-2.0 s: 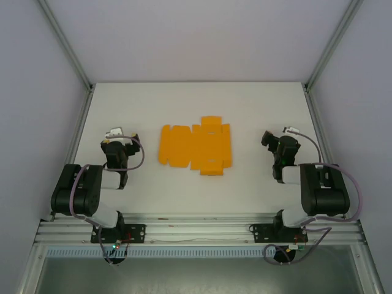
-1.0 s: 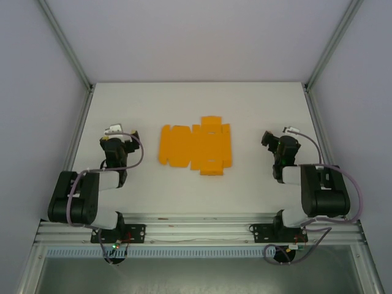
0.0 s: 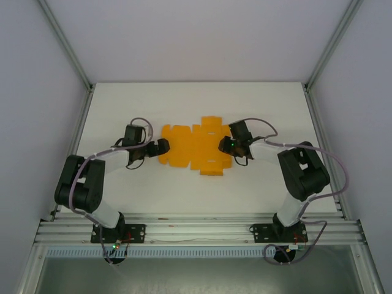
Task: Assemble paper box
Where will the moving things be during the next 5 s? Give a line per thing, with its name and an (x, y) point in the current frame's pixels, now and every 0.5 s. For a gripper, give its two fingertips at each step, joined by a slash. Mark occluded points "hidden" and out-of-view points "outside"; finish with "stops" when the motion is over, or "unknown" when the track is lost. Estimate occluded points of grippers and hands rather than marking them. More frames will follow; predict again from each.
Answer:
orange paper box: (197, 146) (197, 139) (197, 131) (196, 125) (196, 118) (195, 121) (195, 139) (195, 157) stops
robot's left gripper: (152, 149)/(169, 146) (171, 144)/(177, 142) (175, 132)/(175, 132) (167, 115)/(167, 115) (166, 119)/(166, 119) (153, 123)/(163, 121) (143, 136)/(159, 131) (166, 123)/(180, 117) (183, 120)/(195, 117) (192, 128)/(199, 126) (193, 128)/(198, 126)
robot's right gripper: (218, 146)/(223, 147) (218, 147)/(222, 147) (225, 135)/(234, 136) (229, 128)/(235, 127) (231, 126)/(233, 125) (229, 128)/(229, 128) (216, 134)/(216, 134) (209, 137)/(209, 137) (209, 133)/(209, 133) stops

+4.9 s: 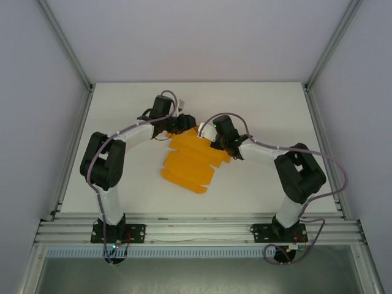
orange paper box: (194, 157) (195, 154) (194, 154) (194, 154) (192, 154) (195, 149) (198, 143) (201, 144) (203, 145) stops
robot's left gripper: (194, 126)/(199, 124) (162, 133)/(178, 129) (160, 144)/(166, 142) (170, 143)/(175, 141) (179, 145)/(182, 145) (181, 143)/(181, 142) (165, 134)/(179, 133) (146, 121)/(163, 115) (164, 129)/(177, 127) (179, 130)/(187, 131) (180, 134)/(189, 136)
robot's right gripper: (210, 132)/(210, 132) (211, 132)/(211, 131) (211, 134)/(211, 133) (211, 134)/(211, 134) (209, 135)/(209, 135) (210, 133)/(210, 133) (208, 123)/(208, 123) stops

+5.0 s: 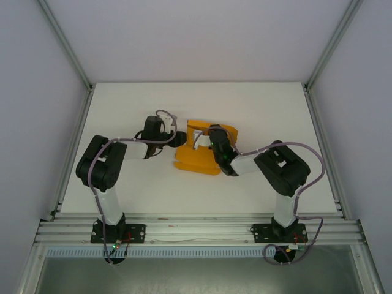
orange paper box: (206, 146) (205, 145) (205, 144) (204, 144) (202, 146) (202, 158) (202, 165) (202, 163) (201, 161) (201, 156) (200, 148)
robot's left gripper: (180, 134)/(189, 136) (188, 132)/(196, 136) (190, 131)/(195, 133) (190, 127)/(193, 128) (191, 129)/(192, 129) (195, 142)/(196, 143) (198, 143)/(198, 144) (196, 142)/(200, 145) (199, 139)/(202, 141) (199, 138)/(199, 138) (192, 132)/(192, 133)
robot's right gripper: (210, 125)/(210, 125) (210, 125)/(210, 125) (210, 126)/(210, 126) (209, 126)/(209, 126) (208, 133)/(209, 123) (209, 125)/(223, 110) (200, 140)/(210, 130) (200, 143)/(209, 135) (200, 141)/(209, 133) (204, 138)/(214, 130) (216, 142)/(226, 129)

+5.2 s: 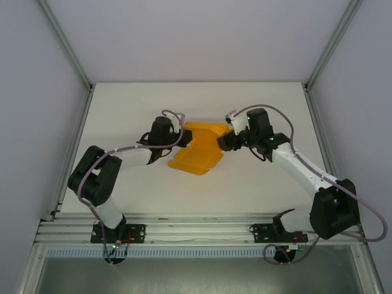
orange paper box: (200, 145) (198, 144) (197, 143) (195, 141) (196, 141) (195, 141) (193, 140) (192, 141) (194, 139) (197, 134) (200, 128)
robot's left gripper: (193, 133)/(194, 133) (189, 130)/(190, 130) (187, 127)/(188, 127) (183, 126)/(184, 126) (181, 125)/(183, 126) (182, 126)/(183, 126) (179, 128)/(180, 128) (179, 127)/(180, 127) (180, 129)/(181, 129) (179, 128)/(180, 129) (181, 125)/(182, 125)
robot's right gripper: (216, 141)/(223, 132) (215, 131)/(215, 130) (215, 130)/(217, 129) (217, 133)/(234, 119) (221, 143)/(240, 130) (216, 134)/(234, 122) (217, 135)/(236, 123) (233, 133)/(248, 125) (210, 134)/(216, 127) (204, 126)/(210, 122) (210, 114)/(211, 114)

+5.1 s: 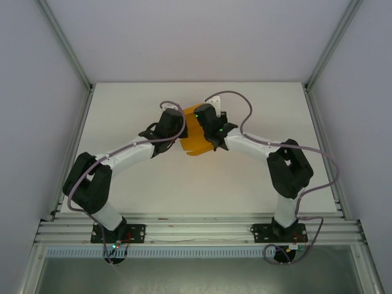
orange paper box: (201, 127) (201, 130) (201, 132) (201, 134) (204, 131) (207, 128) (209, 125) (210, 127) (209, 130) stops
robot's left gripper: (183, 124)/(184, 124) (184, 126)/(185, 126) (184, 122)/(185, 123) (186, 121)/(187, 121) (186, 122)/(187, 122) (188, 122)/(189, 123) (191, 120)/(192, 120) (190, 121)/(191, 121) (189, 121)/(190, 121) stops
robot's right gripper: (213, 112)/(214, 112) (213, 116)/(219, 115) (211, 121)/(233, 112) (220, 130)/(232, 122) (213, 122)/(220, 117) (217, 114)/(218, 114) (223, 108)/(224, 107) (217, 108)/(223, 107) (208, 110)/(230, 103) (229, 120)/(240, 115) (217, 121)/(222, 118)

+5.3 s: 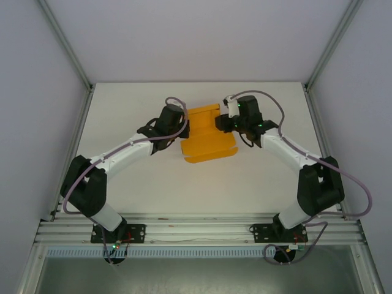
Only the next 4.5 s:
orange paper box: (207, 133) (208, 126) (209, 125) (207, 135) (204, 145) (200, 155) (192, 166) (189, 169) (192, 147) (195, 133)
robot's left gripper: (187, 124)/(188, 124) (187, 123)/(188, 123) (190, 121)/(191, 121) (188, 123)/(189, 123) (186, 123)/(187, 123) (183, 151)/(184, 151) (183, 161)/(184, 162) (178, 156)/(178, 157) (182, 127)/(183, 128) (175, 115)/(176, 115)
robot's right gripper: (213, 120)/(217, 118) (212, 110)/(213, 109) (217, 108)/(217, 108) (207, 105)/(215, 103) (213, 113)/(235, 107) (238, 125)/(262, 124) (244, 132)/(268, 132) (245, 133)/(269, 133) (236, 138)/(258, 134) (220, 131)/(233, 123)

